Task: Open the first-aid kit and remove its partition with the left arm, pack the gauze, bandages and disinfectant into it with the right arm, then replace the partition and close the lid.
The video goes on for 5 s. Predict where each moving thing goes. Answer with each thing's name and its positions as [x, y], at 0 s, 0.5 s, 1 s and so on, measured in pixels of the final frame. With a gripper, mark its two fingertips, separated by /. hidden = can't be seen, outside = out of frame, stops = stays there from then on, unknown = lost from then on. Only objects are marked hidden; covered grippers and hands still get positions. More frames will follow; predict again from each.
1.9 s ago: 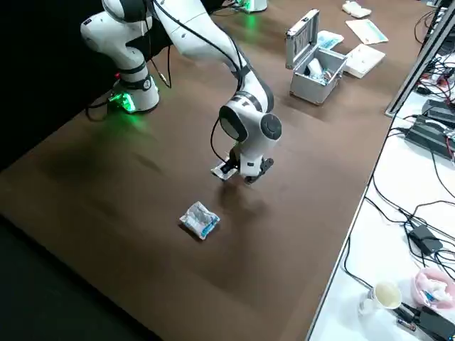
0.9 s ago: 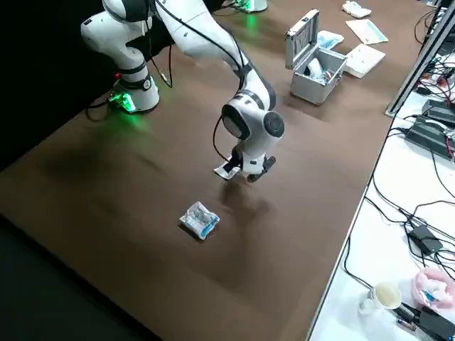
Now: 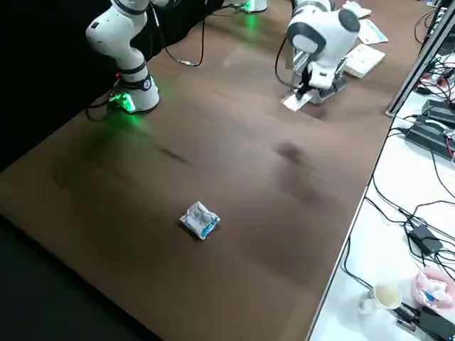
small white packet: [298, 99] [314, 78] [324, 67] [322, 70] stops
robot's right gripper: [298, 98]/[298, 98] [328, 64]/[328, 64] [333, 56]/[333, 56] [327, 62]/[328, 62] [322, 61]/[335, 61] [318, 70]/[331, 69] [308, 81]/[322, 75] [274, 126]/[287, 118] [235, 188]/[245, 176] [208, 207]/[217, 195] [202, 217]/[212, 206]

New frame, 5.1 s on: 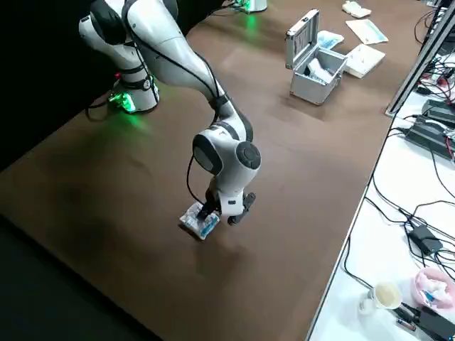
white and blue packet: [200, 220] [224, 196] [248, 171] [281, 124] [316, 75] [320, 70] [324, 65] [325, 67] [325, 69] [325, 70] hidden
robot's left gripper: outside outside outside outside outside outside outside outside outside [371, 12]/[378, 6] [365, 38]/[372, 32]
robot's right gripper: [201, 219]/[211, 207] [203, 216]/[205, 214] [248, 172]/[250, 170] [288, 114]/[290, 113] [318, 73]/[320, 72] [334, 56]/[336, 54] [327, 60]/[329, 58] [323, 63]/[332, 55] [324, 64]/[333, 56] [322, 70]/[332, 63] [321, 79]/[333, 70]

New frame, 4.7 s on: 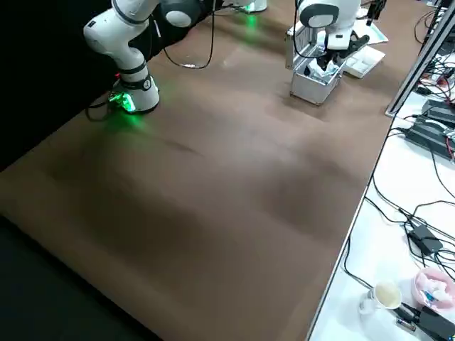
white partition tray: [363, 60] [363, 60] [363, 60] [363, 60] [363, 60] [363, 60] [364, 60] [365, 52] [368, 34] [361, 31] [347, 38]
robot's left gripper: [370, 23]/[376, 17] [361, 45]/[368, 40] [359, 54]/[366, 48] [359, 55]/[365, 50] [360, 56]/[364, 52] [360, 56]/[362, 54] [361, 55]/[361, 55] [366, 51]/[366, 51] [371, 23]/[371, 22] [352, 27]/[353, 27] [332, 34]/[332, 34]
robot's right gripper: [324, 70]/[335, 62] [316, 88]/[329, 78] [298, 102]/[312, 90] [288, 98]/[310, 79] [289, 94]/[311, 75] [294, 73]/[315, 53] [290, 78]/[310, 60] [287, 74]/[305, 56] [271, 48]/[290, 31] [264, 45]/[282, 27] [258, 51]/[276, 35]

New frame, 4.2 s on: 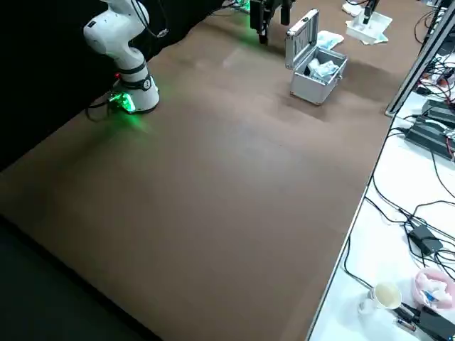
white partition tray: [369, 27] [355, 34] [341, 41] [328, 48] [326, 53] [325, 54] [324, 56] [324, 57] [324, 57] [323, 59] [323, 61]
robot's left gripper: [365, 21]/[366, 21] [344, 30]/[344, 30] [327, 37]/[328, 36] [326, 42]/[326, 42] [324, 47]/[324, 47] [322, 49]/[322, 49] [321, 50]/[322, 50] [322, 51]/[323, 50] [323, 51]/[323, 51] stops
robot's right gripper: [265, 43]/[284, 25] [262, 48]/[280, 30] [258, 51]/[276, 35] [254, 54]/[273, 38] [254, 57]/[272, 41] [254, 58]/[272, 42] [254, 60]/[272, 44] [254, 62]/[271, 45] [254, 63]/[272, 46] stops

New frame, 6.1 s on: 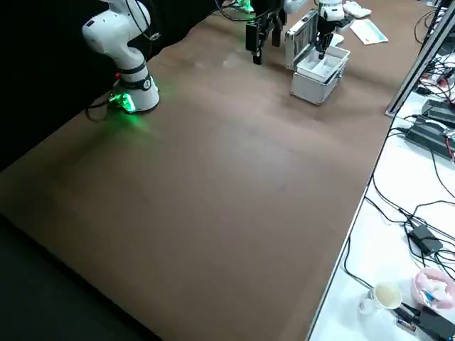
robot's left gripper: [321, 57]/[322, 57] [321, 58]/[321, 57] [320, 58]/[320, 57] [318, 61]/[318, 61] [318, 61]/[318, 61] [317, 62]/[317, 62] [315, 64]/[317, 62] [315, 62]/[321, 56] [318, 51]/[324, 45] [328, 24]/[333, 18] outside

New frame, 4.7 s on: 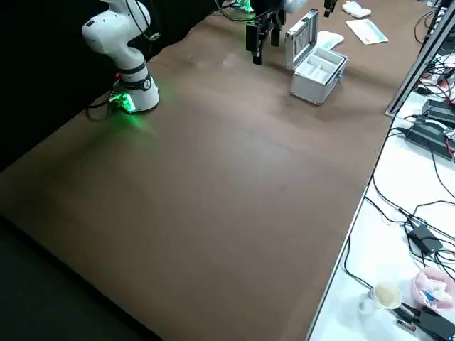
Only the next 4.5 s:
silver first-aid case with hinged lid: [315, 60] [315, 60] [315, 60] [316, 60] [317, 62] [319, 69] [320, 72] stops
robot's left gripper: [327, 16]/[331, 11] outside outside [295, 18]/[296, 17] [311, 20]/[311, 20] [331, 19]/[331, 19] outside outside outside outside
robot's right gripper: [259, 63]/[274, 47] [259, 63]/[274, 47] [259, 63]/[274, 47] [259, 63]/[274, 47] [259, 63]/[272, 46] [257, 61]/[269, 44] [257, 60]/[269, 43] [257, 60]/[269, 43] [257, 60]/[269, 42] [256, 56]/[269, 39]

